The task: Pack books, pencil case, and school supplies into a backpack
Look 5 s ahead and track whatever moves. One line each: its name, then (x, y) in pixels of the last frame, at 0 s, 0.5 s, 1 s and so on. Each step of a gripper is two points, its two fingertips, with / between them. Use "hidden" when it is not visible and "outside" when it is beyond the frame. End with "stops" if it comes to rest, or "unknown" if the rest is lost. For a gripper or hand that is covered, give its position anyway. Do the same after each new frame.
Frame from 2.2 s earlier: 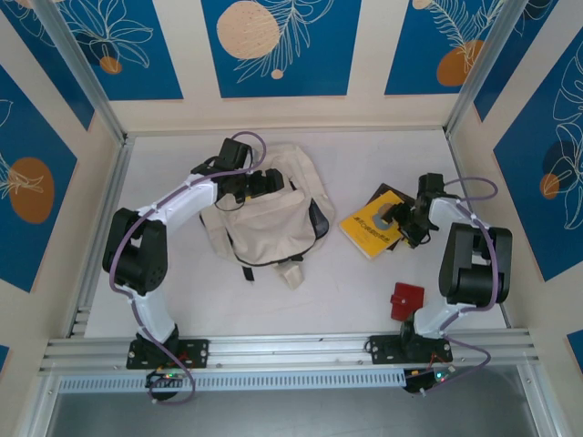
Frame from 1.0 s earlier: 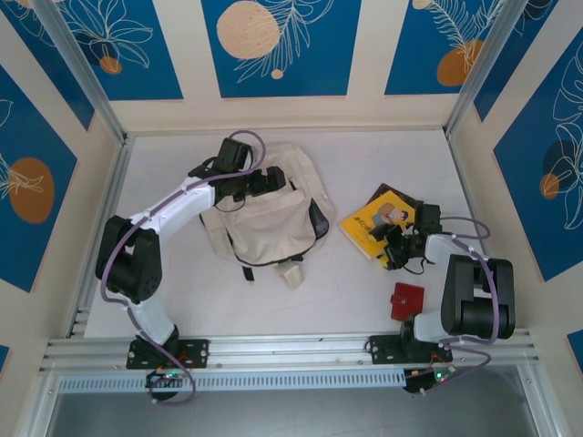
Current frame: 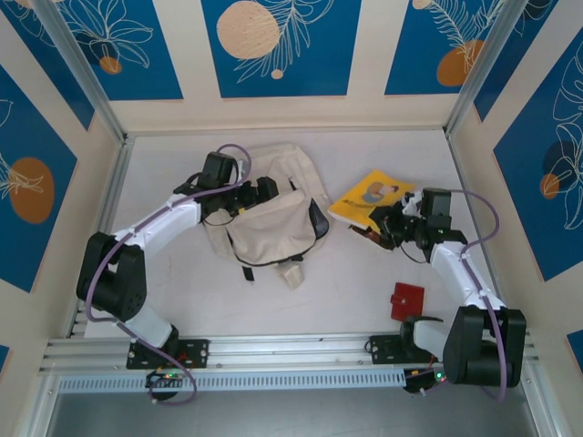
yellow book: (372, 201) (324, 173) (307, 181) (300, 177) (280, 157) (274, 145) (274, 145) (280, 155) (313, 157) (343, 155) (350, 163)
robot's left gripper: (253, 198)/(277, 187) (276, 188)/(291, 176) (290, 180)/(299, 169) (288, 165)/(289, 163) (259, 148)/(260, 146) (255, 138)/(255, 135) (256, 138)/(256, 135) (255, 150)/(256, 142) (248, 178)/(264, 163) (266, 214)/(290, 215) (277, 228)/(299, 235)
robot's right gripper: (375, 214)/(376, 216) (334, 193)/(335, 194) (325, 197)/(326, 199) (326, 188)/(333, 200) (325, 171)/(332, 195) (302, 159)/(302, 188) (294, 148)/(292, 167) (296, 159)/(295, 163) (325, 164)/(326, 168) (358, 164)/(359, 167) (363, 172)/(365, 176)

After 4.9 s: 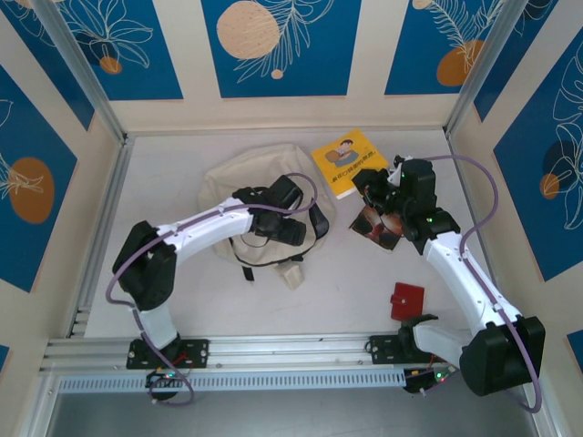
yellow book: (350, 163) (353, 165) (364, 172) (345, 195) (324, 208) (305, 208) (286, 198) (274, 192) (273, 193) hidden hidden
robot's left gripper: (278, 227)/(301, 234) (281, 231)/(286, 232) (277, 202)/(277, 202) (288, 161)/(289, 161) (297, 166)/(297, 166) (300, 167)/(301, 167) (299, 168)/(299, 168) (296, 168)/(296, 168) (295, 168)/(295, 168) (286, 168)/(286, 168) (274, 170)/(295, 166)
robot's right gripper: (362, 171)/(364, 175) (365, 173)/(367, 177) (376, 180)/(378, 184) (365, 202)/(368, 206) (335, 226)/(338, 229) (320, 217)/(322, 220) (304, 201)/(306, 205) (287, 194)/(289, 201) (277, 197)/(285, 214) (292, 207)/(301, 221) (347, 213)/(359, 228)

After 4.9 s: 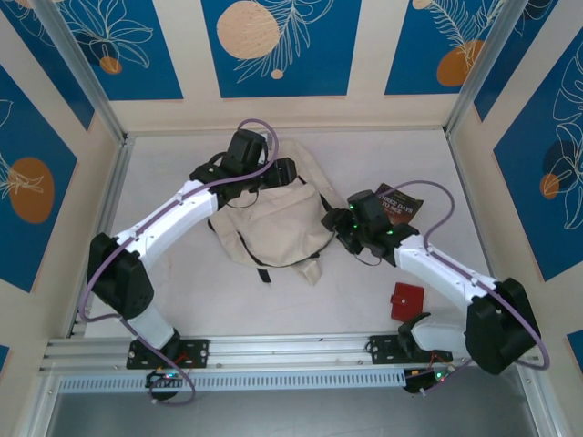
dark book titled Three Days to See: (386, 217) (386, 217) (386, 217) (386, 217) (386, 217) (386, 217) (385, 216) (380, 205) (374, 190) (351, 188) (329, 191)
robot's left gripper: (272, 169)/(293, 165) (307, 183)/(327, 182) (311, 204)/(330, 203) (306, 200)/(328, 198) (304, 201)/(327, 199) (302, 201)/(328, 199) (298, 201)/(328, 200) (296, 201)/(325, 199) (287, 194)/(314, 189) (296, 185)/(317, 178) (309, 190)/(324, 181)
robot's right gripper: (334, 216)/(347, 230) (378, 203)/(393, 219) (367, 200)/(385, 210) (362, 212)/(380, 220) (368, 225)/(386, 235) (407, 221)/(420, 233) (405, 225)/(414, 232) (409, 223)/(410, 224) (403, 199)/(404, 199) (380, 182)/(380, 182) (352, 194)/(352, 194)

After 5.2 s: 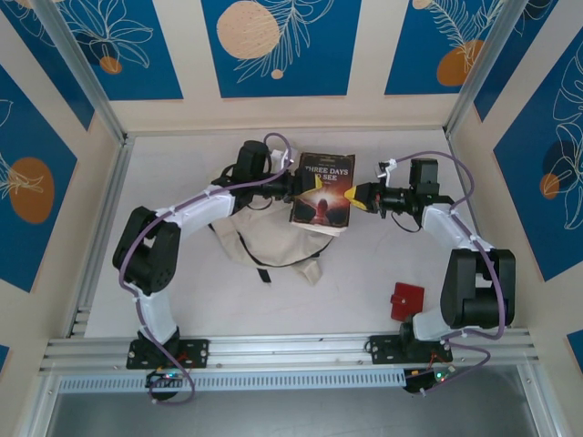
dark book titled Three Days to See: (323, 192) (295, 178) (276, 164) (263, 150) (258, 150) (255, 152) (258, 153) (280, 156) (325, 159) (364, 162) (371, 168)
robot's left gripper: (314, 187)/(323, 181) (301, 179)/(302, 178) (262, 154)/(264, 152) (257, 147)/(258, 145) (252, 152)/(253, 150) (252, 152)/(252, 150) (250, 153)/(251, 150) (245, 165)/(252, 147) (249, 186)/(269, 171) (290, 233)/(313, 235) (298, 242)/(306, 243)
robot's right gripper: (350, 193)/(350, 193) (349, 184)/(358, 199) (309, 183)/(317, 203) (294, 167)/(293, 190) (285, 157)/(279, 179) (284, 151)/(277, 171) (283, 157)/(280, 167) (292, 165)/(292, 167) (342, 164)/(343, 166) (384, 171)/(385, 174) (386, 179)/(387, 181)

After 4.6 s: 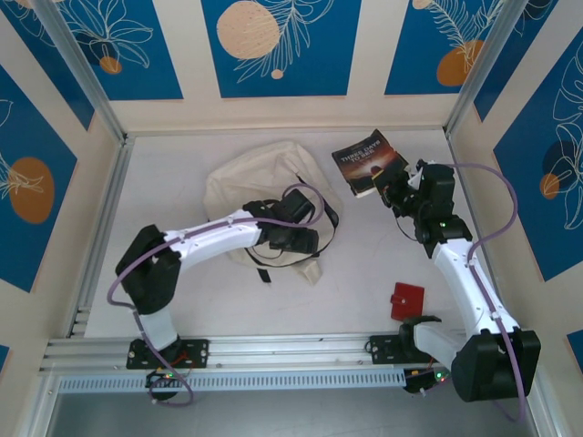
dark book titled Three Days to See: (369, 162) (372, 169) (375, 179) (360, 201) (332, 217) (323, 217) (313, 215) (301, 208) (286, 196) (279, 191) (275, 189)
robot's left gripper: (292, 238)/(314, 241) (300, 241)/(303, 242) (288, 212)/(288, 212) (285, 170)/(285, 170) (294, 163)/(294, 163) stops
robot's right gripper: (385, 173)/(386, 175) (387, 179)/(388, 182) (390, 189)/(391, 191) (379, 209)/(381, 211) (355, 220)/(356, 222) (338, 220)/(339, 222) (334, 211)/(335, 214) (319, 210)/(321, 213) (307, 203)/(308, 206) (292, 197)/(292, 199) (287, 197)/(292, 211)

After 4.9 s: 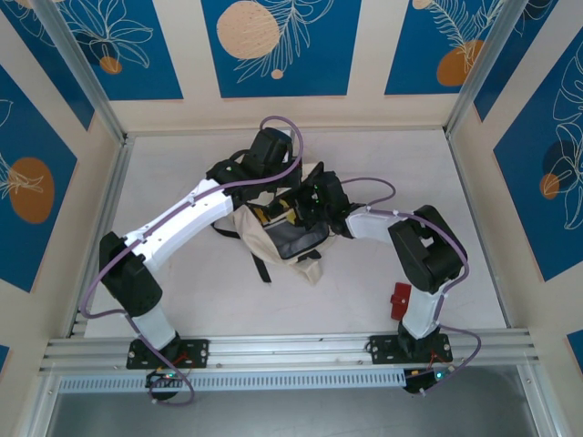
robot's left gripper: (299, 163)/(299, 163) (297, 162)/(297, 162) (296, 161)/(297, 161) (292, 169)/(295, 169) (251, 183)/(270, 179) (231, 235)/(247, 229) (234, 247)/(248, 242) (229, 254)/(235, 252) (229, 253)/(235, 251) (228, 262)/(231, 261) (228, 258)/(231, 257)
robot's right gripper: (287, 195)/(291, 206) (295, 206)/(299, 217) (290, 210)/(291, 214) (306, 214)/(312, 225) (352, 220)/(367, 234) (286, 221)/(302, 225) (264, 233)/(276, 237) (270, 237)/(281, 240) (256, 233)/(266, 234) (245, 244)/(250, 244) (241, 239)/(248, 239)

